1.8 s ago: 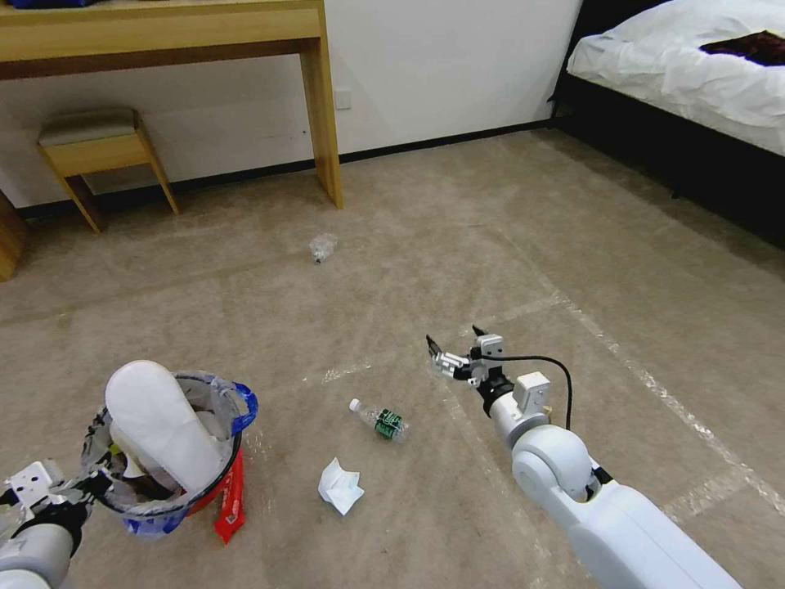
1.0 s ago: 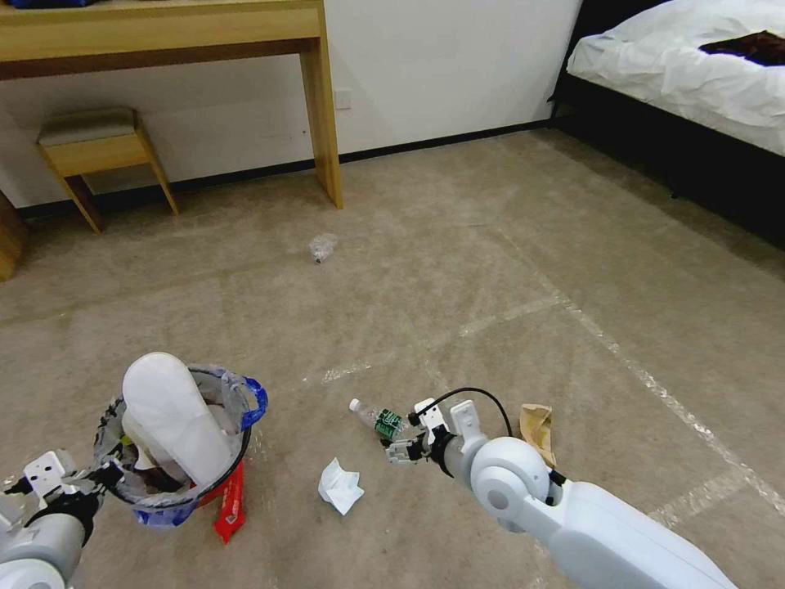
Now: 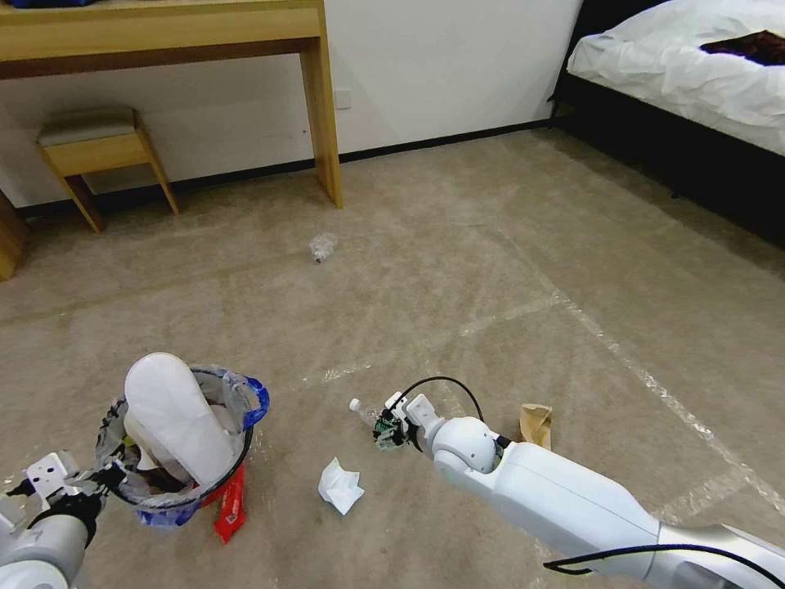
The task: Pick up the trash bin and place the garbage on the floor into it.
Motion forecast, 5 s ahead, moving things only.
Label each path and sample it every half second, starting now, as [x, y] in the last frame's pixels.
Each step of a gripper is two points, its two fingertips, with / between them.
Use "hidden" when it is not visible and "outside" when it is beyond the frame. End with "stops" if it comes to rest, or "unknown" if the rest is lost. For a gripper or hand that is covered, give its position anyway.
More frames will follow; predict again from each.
plastic bottle with green label: [381, 421] [381, 421] [381, 421] [381, 421] [381, 421] [381, 419] [381, 417] [376, 405] [349, 350] [321, 294] [273, 326]
robot's right gripper: [406, 400]/[374, 430] [390, 399]/[361, 429] [390, 409]/[362, 439] [401, 414]/[374, 441] [402, 409]/[375, 434] [398, 412]/[375, 433] [396, 418]/[383, 430] [389, 416]/[384, 420] [379, 367]/[374, 371] [321, 300]/[314, 304] [224, 326]/[216, 332]

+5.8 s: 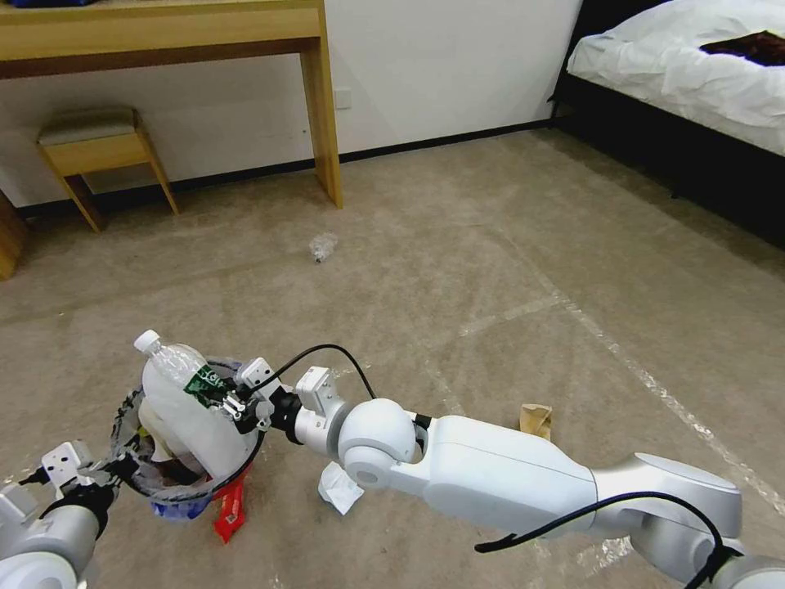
plastic bottle with green label: [195, 377] [198, 391] [203, 395] [210, 401] [209, 405] [209, 411] [215, 411] [221, 411] [229, 412] stops
robot's right gripper: [214, 382]/[207, 388] [216, 396]/[208, 403] [221, 398]/[214, 405] [230, 406]/[224, 412] [228, 412]/[223, 418] [228, 419]/[223, 425] [237, 421]/[231, 427] [247, 403]/[218, 432] [253, 393]/[210, 435] [243, 376]/[196, 419] [237, 361]/[187, 402]

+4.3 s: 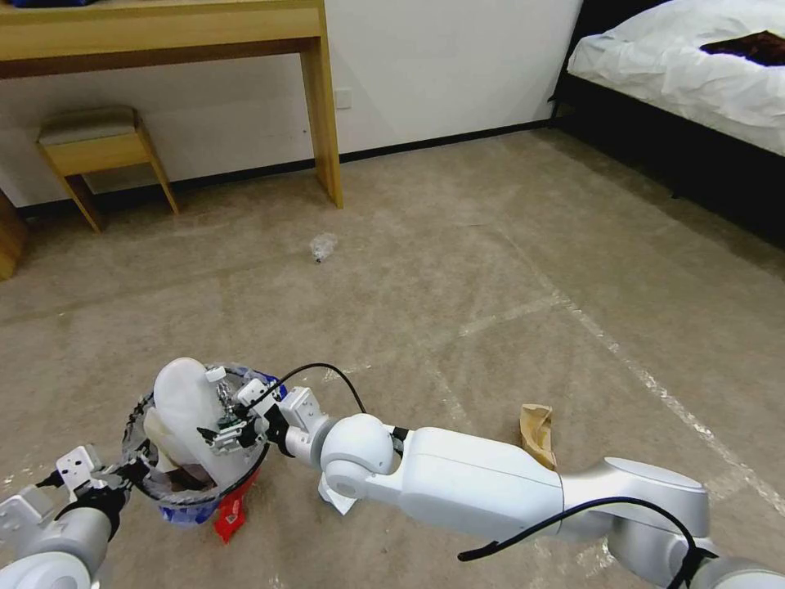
trash bin with plastic liner: [200, 443] [199, 444] [198, 444] [195, 443] [189, 444] [183, 445] stops
plastic bottle with green label: [233, 412] [233, 415] [232, 418] [229, 417] [224, 418] [218, 419] stops
robot's left gripper: [145, 444]/[146, 443] [145, 445]/[145, 445] [141, 446]/[142, 445] [139, 446]/[140, 445] [120, 445]/[121, 444] [119, 446]/[120, 445] [120, 449]/[121, 448] stops
robot's right gripper: [247, 385]/[202, 428] [239, 367]/[190, 409] [235, 340]/[181, 379] [251, 275]/[190, 303] [378, 287]/[332, 300] [390, 368]/[348, 388] [358, 430]/[318, 459] [348, 440]/[309, 470] [349, 451]/[311, 479] [350, 461]/[313, 488] [351, 463]/[315, 488]

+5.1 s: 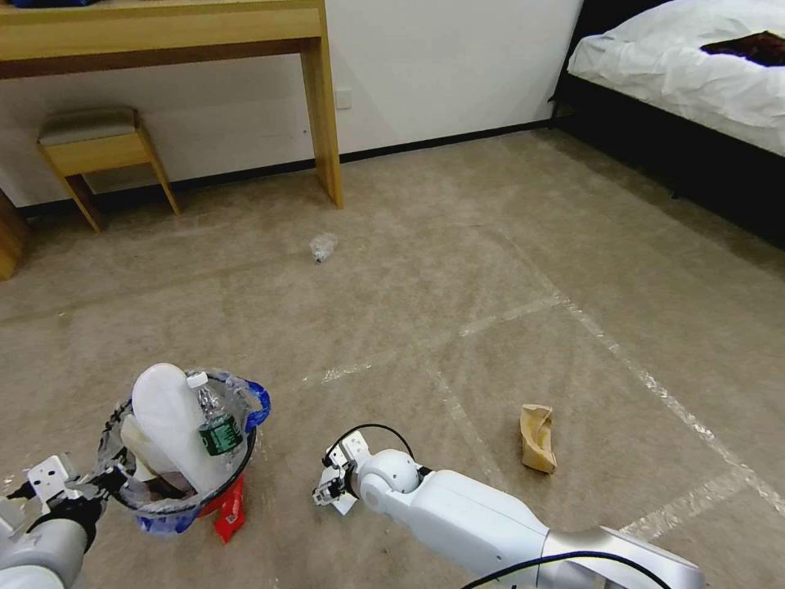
trash bin with plastic liner: [180, 449] [180, 450] [180, 450] [181, 450] [184, 450] [187, 450] [190, 450] [190, 449] [191, 447] [193, 445] [195, 442]
white face mask: [340, 487] [340, 488] [340, 488] [339, 488] [339, 486] [339, 484] [341, 471] [336, 414] [315, 356] [268, 374] [222, 392]
robot's left gripper: [121, 452]/[122, 452] [119, 454]/[120, 453] [119, 453]/[120, 453] [123, 453]/[124, 452] [126, 454]/[127, 453] [130, 452]/[131, 452] [134, 453]/[135, 452] [133, 450]/[134, 450] [133, 450]/[133, 450] [138, 447]/[139, 447] [139, 444]/[140, 443]
robot's right gripper: [350, 464]/[315, 489] [348, 468]/[319, 489] [355, 469]/[328, 488] [348, 473]/[322, 493] [341, 480]/[322, 495] [331, 488]/[331, 488] [334, 484]/[334, 484] [332, 415]/[332, 415] [310, 345]/[310, 345] [232, 322]/[232, 322] [180, 378]/[180, 378]

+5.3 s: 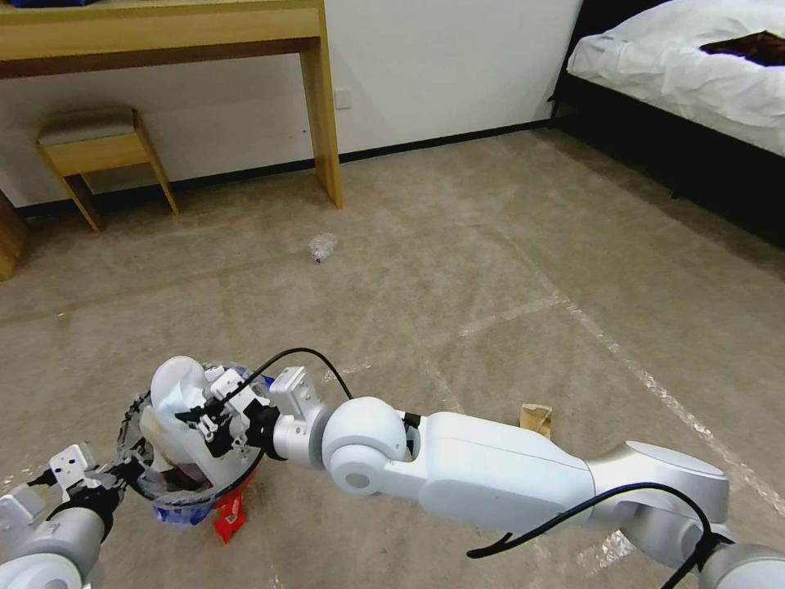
white face mask: [194, 402] [204, 426] [211, 442] [212, 443] [211, 442] [211, 445] [214, 450] [215, 453] stops
robot's right gripper: [182, 412]/[182, 412] [203, 435]/[203, 436] [210, 449]/[210, 450] [210, 460]/[210, 460] [215, 459]/[215, 459] [218, 447]/[208, 458] [232, 433]/[197, 469] [237, 423]/[192, 469] [237, 399]/[190, 444] [245, 362]/[194, 399] [262, 328]/[210, 354]

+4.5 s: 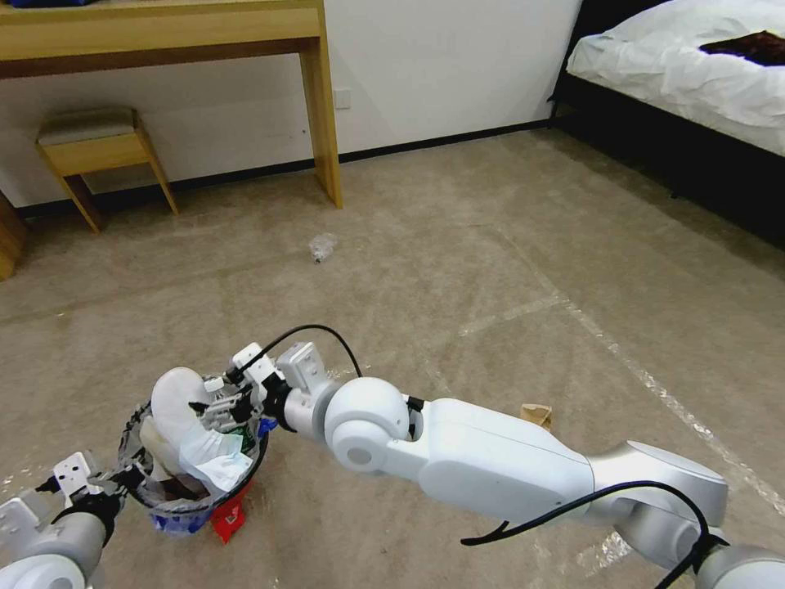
robot's right gripper: [245, 362]/[194, 399] [262, 328]/[210, 354] [276, 313]/[225, 333] [303, 296]/[254, 308] [353, 270]/[307, 272] [397, 255]/[352, 256] [458, 239]/[412, 236] [536, 247]/[483, 248] [554, 281]/[499, 282] [556, 295]/[500, 296] [553, 302]/[497, 304]

